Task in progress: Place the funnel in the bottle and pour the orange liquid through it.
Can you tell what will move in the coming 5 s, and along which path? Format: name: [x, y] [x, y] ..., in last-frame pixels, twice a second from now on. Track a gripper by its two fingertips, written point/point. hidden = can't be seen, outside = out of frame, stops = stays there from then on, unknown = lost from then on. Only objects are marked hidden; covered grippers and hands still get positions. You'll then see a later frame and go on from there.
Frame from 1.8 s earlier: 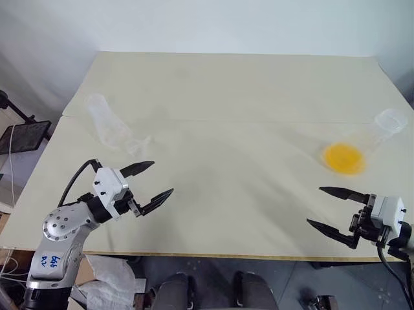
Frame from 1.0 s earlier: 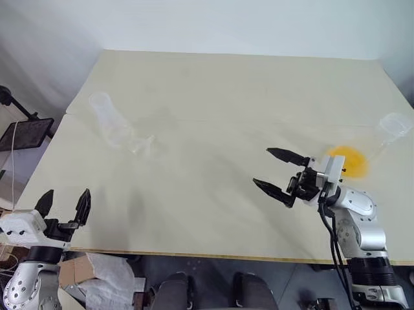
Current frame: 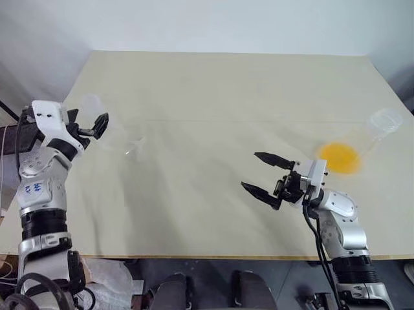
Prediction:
translucent plastic conical flask: [109, 123] [147, 131] [185, 139] [235, 155] [241, 157] [226, 156] [237, 167] [250, 167] [264, 163] [273, 161] [280, 161]
large clear plastic carafe: [364, 143] [364, 143] [364, 143] [364, 143] [364, 143] [364, 143] [364, 143] [364, 143] [370, 145] [373, 147] [373, 147]
left gripper: [78, 109]/[107, 113] [129, 113]/[151, 122] [179, 117]/[195, 131] [241, 134]/[250, 152] [248, 136]/[259, 166] [232, 130]/[237, 163] [229, 134]/[235, 164] [240, 146]/[234, 178] [268, 157]/[252, 187] [283, 164]/[270, 188] [282, 163]/[275, 184]
right gripper: [254, 153]/[241, 182] [280, 156]/[262, 185] [305, 160]/[283, 187] [340, 179]/[312, 203] [334, 173]/[304, 198] [316, 163]/[290, 188] [314, 164]/[290, 188] [320, 168]/[297, 194] [340, 182]/[317, 209] [352, 196]/[327, 221] [349, 200]/[325, 225]

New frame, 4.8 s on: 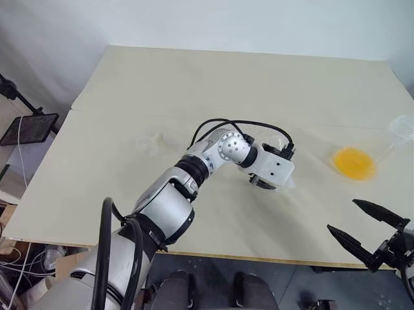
translucent plastic conical flask: [276, 161] [284, 160] [290, 160] [284, 162] [279, 164] [275, 165] [275, 165] [277, 161] [275, 149] [258, 134] [253, 155]
left gripper: [285, 169]/[276, 189] [278, 154]/[273, 177] [278, 139]/[272, 172] [282, 150]/[269, 180] [286, 161]/[267, 187] [291, 170]/[269, 194] [287, 172]/[269, 191] [290, 166]/[279, 184] [292, 135]/[294, 159] [264, 106]/[275, 122] [262, 131]/[274, 148]
right gripper: [352, 200]/[327, 225] [344, 199]/[322, 225] [338, 201]/[320, 228] [351, 206]/[328, 232] [364, 211]/[337, 235] [373, 213]/[342, 238] [370, 216]/[338, 239] [363, 213]/[331, 235] [350, 199]/[320, 222] [346, 194]/[316, 217] [352, 196]/[320, 218]

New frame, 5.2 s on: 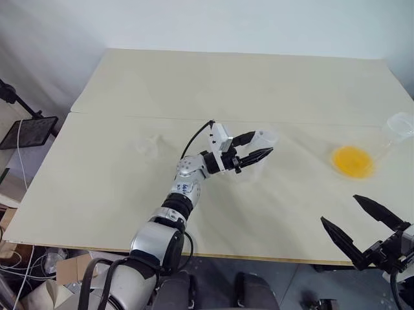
translucent plastic conical flask: [252, 156] [259, 161] [245, 165] [241, 167] stops
small clear funnel: [149, 145] [149, 145] [149, 145] [144, 146] [142, 147] [142, 147] [142, 147] [142, 147] [137, 142] [157, 137] [196, 135]
large clear plastic carafe: [373, 147] [373, 147] [373, 147] [366, 144] stops
left gripper: [261, 132]/[274, 149] [268, 138]/[281, 163] [257, 135]/[267, 163] [193, 126]/[206, 156] [129, 146]/[148, 172] [103, 169]/[128, 187] [125, 157]/[150, 169] [145, 147]/[160, 154] [143, 142]/[150, 145] [161, 137]/[164, 140] [197, 135]/[197, 140]
right gripper: [353, 196]/[321, 217] [354, 194]/[322, 216] [343, 191]/[313, 212] [323, 177]/[300, 203] [303, 170]/[286, 200] [297, 172]/[283, 203] [301, 174]/[286, 204] [303, 177]/[286, 207] [308, 179]/[288, 208] [320, 182]/[296, 208] [336, 187]/[308, 208]

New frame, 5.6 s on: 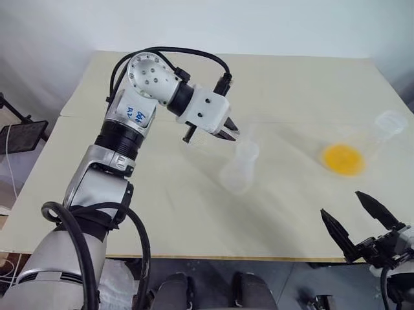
small clear funnel: [241, 132] [246, 142] stops
left gripper: [239, 132]/[236, 140] [224, 104]/[227, 134] [174, 137]/[184, 164] [172, 151]/[184, 178] [179, 154]/[191, 182] [183, 154]/[195, 183] [187, 155]/[198, 184] [190, 153]/[201, 184] stops
right gripper: [355, 192]/[321, 209] [375, 189]/[336, 203] [407, 200]/[381, 207] [407, 158]/[367, 157] [398, 124]/[359, 123] [400, 122]/[362, 122] [405, 125]/[367, 125] [407, 125]/[369, 124] [403, 124]/[365, 116] [397, 126]/[359, 124] [401, 134]/[364, 129]

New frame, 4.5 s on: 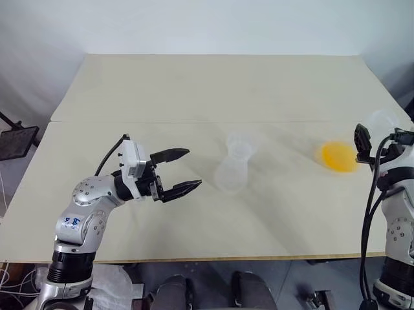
large clear plastic carafe: [360, 140] [364, 139] [364, 139] [364, 139] [364, 139] [339, 125] [313, 110] [310, 102] [306, 93] [303, 85] [304, 82]
left gripper: [190, 150]/[202, 181] [190, 150]/[202, 181] [190, 149]/[202, 180] [190, 149]/[202, 179] [190, 148]/[202, 178] [191, 148]/[204, 178] [191, 148]/[206, 177] [196, 147]/[211, 175] [198, 145]/[213, 174] stops
right gripper: [397, 126]/[359, 124] [401, 134]/[364, 129] [405, 138]/[367, 135] [399, 125]/[362, 122] [395, 122]/[360, 118] [360, 103]/[327, 108] [325, 85]/[295, 99] [308, 87]/[285, 97] [292, 91]/[276, 93] [275, 96]/[267, 88] [274, 97]/[267, 89]

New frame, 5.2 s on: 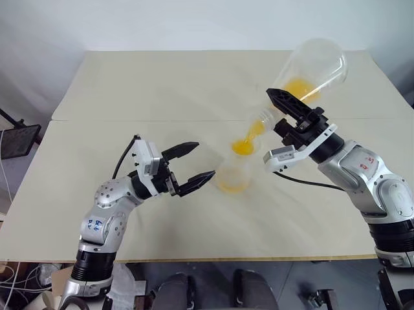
large clear plastic carafe: [305, 81] [307, 79] [307, 79] [307, 79] [308, 79] [309, 79] [326, 97] [365, 127] hidden hidden hidden
right gripper: [274, 98]/[267, 90] [275, 97]/[267, 89] [274, 98]/[267, 90] [274, 100]/[266, 92] [274, 99]/[267, 91] [277, 98]/[269, 89] [314, 102]/[302, 90] [391, 114]/[358, 107] [403, 122]/[380, 116] [409, 126]/[399, 121] [413, 129]/[413, 125]

